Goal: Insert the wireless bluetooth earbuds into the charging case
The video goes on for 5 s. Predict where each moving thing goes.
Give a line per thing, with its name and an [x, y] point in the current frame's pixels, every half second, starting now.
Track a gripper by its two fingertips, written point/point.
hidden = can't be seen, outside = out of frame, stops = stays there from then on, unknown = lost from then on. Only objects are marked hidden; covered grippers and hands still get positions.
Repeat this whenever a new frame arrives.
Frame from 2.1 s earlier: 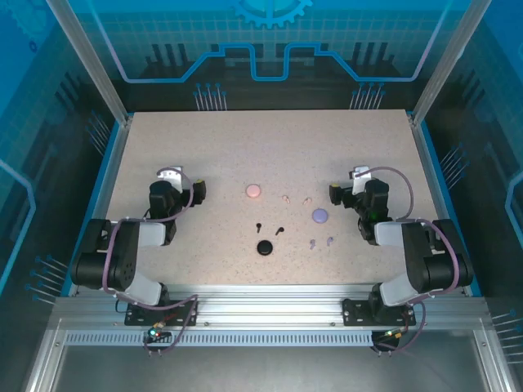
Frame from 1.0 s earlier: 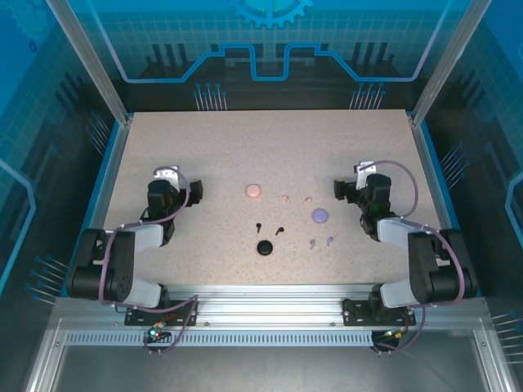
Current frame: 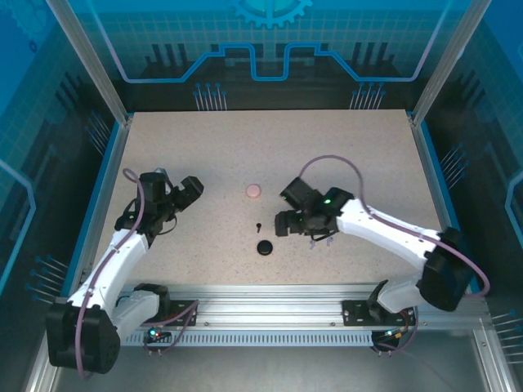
black round charging case: [265, 247] [265, 247] [265, 247] [265, 247] [265, 247] [265, 249] [265, 234] [264, 195] [250, 190] [245, 189] [242, 188]
robot's left gripper: [177, 202]/[197, 185] [177, 206]/[196, 187] [176, 205]/[195, 186] [177, 205]/[196, 186] [178, 205]/[196, 186] [180, 202]/[198, 184] [186, 204]/[202, 186] [207, 205]/[222, 192] [230, 200]/[241, 195] [235, 196]/[243, 193] [238, 192]/[244, 190]
robot's right gripper: [283, 227]/[311, 226] [254, 246]/[281, 244] [257, 247]/[281, 246] [254, 245]/[274, 245] [257, 245]/[274, 245] [258, 245]/[271, 245] [258, 240]/[270, 240] [260, 190]/[271, 195] [247, 183]/[256, 191] [240, 182]/[248, 191] [238, 183]/[247, 191]

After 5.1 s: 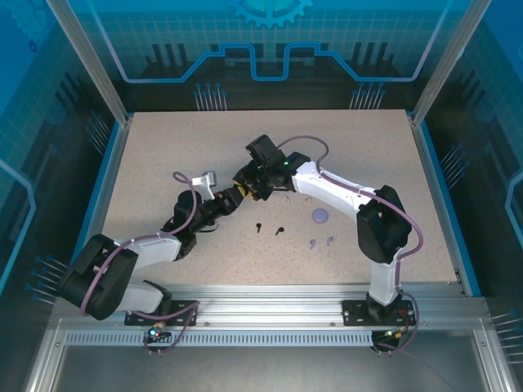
black round charging case: [242, 188] [241, 187] [253, 183] [262, 183] [264, 186] [264, 187] [263, 186] [263, 185] [262, 184] [261, 181] [268, 171]
robot's left gripper: [238, 191]/[243, 189] [239, 190]/[242, 189] [254, 179]/[257, 180] [263, 184]/[265, 184] [263, 188]/[265, 188] [263, 187]/[264, 188] [262, 187]/[264, 187] [262, 186]/[264, 187] [262, 186]/[263, 187] [261, 185]/[263, 186] [255, 185]/[266, 188]
robot's right gripper: [238, 183]/[246, 191] [234, 177]/[250, 193] [279, 173]/[298, 182] [284, 193]/[300, 191] [271, 183]/[286, 180] [275, 183]/[290, 182] [280, 189]/[292, 187] [271, 186]/[281, 184] [269, 186]/[276, 184] [267, 185]/[268, 185] [274, 172]/[275, 172]

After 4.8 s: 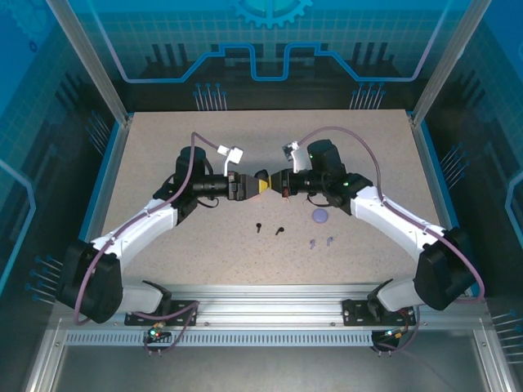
black round charging case: [262, 179] [274, 170] [275, 173] [271, 174] [266, 177] [265, 176] [264, 176] [246, 172] [218, 161] [201, 148] [199, 147]
robot's left gripper: [259, 183]/[266, 185] [250, 187]/[263, 190] [259, 186]/[267, 189] [264, 185]/[269, 186] [265, 182]/[268, 183] [265, 183]/[267, 183] [265, 182]/[266, 183] [248, 178]/[250, 179] [222, 163]/[226, 165] [206, 151]/[211, 152] [204, 150]/[209, 150]
robot's right gripper: [269, 181]/[269, 181] [285, 168]/[285, 168] [283, 173]/[284, 173] [279, 175]/[279, 174] [271, 175]/[271, 174] [270, 174]/[270, 174] [270, 174]/[276, 167] [280, 164]/[297, 157] [263, 205]/[282, 205] [257, 221]/[270, 222] [254, 222]/[266, 224]

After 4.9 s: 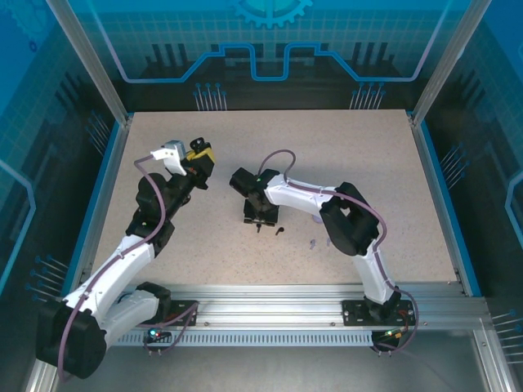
black round charging case: [199, 147] [199, 147] [199, 146] [199, 146] [202, 147] [216, 154] [236, 166] [244, 169] [248, 170] stops
black earbud: [258, 227] [258, 227] [258, 227] [259, 227] [261, 218] [266, 198] hidden hidden hidden hidden hidden
robot's left gripper: [204, 150]/[209, 150] [204, 149]/[209, 150] [204, 149]/[209, 149] [204, 149]/[209, 149] [206, 150]/[211, 150] [221, 158]/[226, 160] [239, 169]/[243, 172] [248, 172]/[252, 177] [254, 171]/[258, 175] stops
robot's right gripper: [253, 222]/[266, 223] [255, 224]/[265, 226] [257, 225]/[264, 226] [258, 224]/[263, 225] [259, 213]/[263, 214] [271, 185]/[275, 186] [279, 152]/[284, 152] [269, 140]/[273, 140] [255, 154]/[259, 152] [250, 162]/[254, 160] [252, 166]/[256, 164]

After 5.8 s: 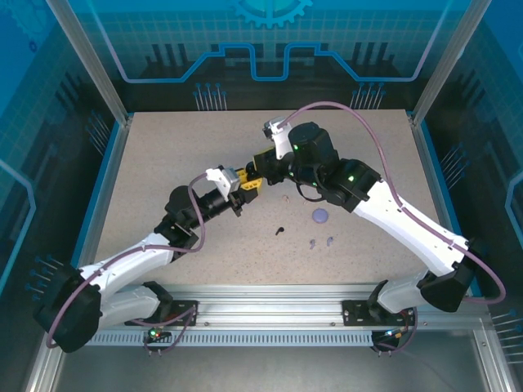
black round charging case: [253, 171] [253, 172] [254, 172] [254, 172] [254, 171] [254, 171] [254, 170] [254, 170] [254, 168] [251, 163] [243, 158]
robot's left gripper: [257, 174]/[261, 179] [258, 175]/[262, 180] [259, 174]/[263, 179] [259, 172]/[263, 178] [259, 172]/[263, 177] [259, 172]/[263, 177] [259, 171]/[263, 177] [260, 171]/[263, 176] [259, 170]/[263, 175] [254, 167]/[258, 172] [243, 157]/[248, 161]
robot's right gripper: [257, 157]/[260, 155] [256, 159]/[258, 158] [261, 164]/[263, 163] [260, 163]/[262, 162] [260, 156]/[262, 154] [258, 157]/[260, 155] [258, 162]/[260, 161] [254, 167]/[257, 165] [265, 145]/[286, 138] [292, 180]/[311, 186] [280, 218]/[294, 225]

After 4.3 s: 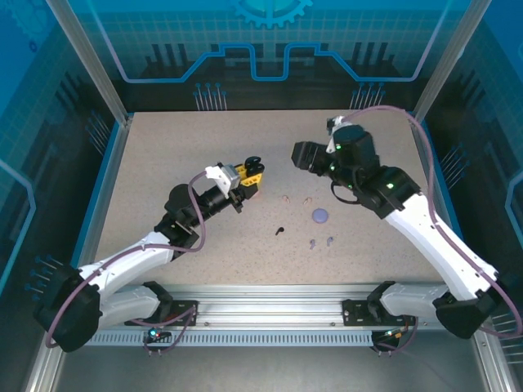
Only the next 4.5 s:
black round charging case: [254, 167] [246, 158] [239, 157] [238, 157] [237, 157] [237, 156] [237, 156] [240, 161] [244, 161] [246, 162]
black earbud: [257, 167] [249, 158] [243, 156] [241, 156] [240, 156] [240, 155] [240, 156] [244, 161] [248, 162] [249, 163]
robot's left gripper: [257, 169]/[261, 174] [248, 160]/[253, 164] [241, 158]/[246, 162] [240, 158]/[245, 162] [239, 158]/[244, 162] [239, 157]/[244, 161] [239, 158]/[244, 162] [243, 163]/[248, 167] [249, 164]/[253, 169] [250, 164]/[254, 169]
robot's right gripper: [297, 149]/[318, 153] [281, 209]/[298, 216] [275, 223]/[288, 231] [275, 227]/[284, 233] [278, 228]/[285, 232] [281, 229]/[284, 231] [288, 214]/[292, 215] [290, 161]/[295, 162] [269, 128]/[274, 128] [250, 146]/[254, 145]

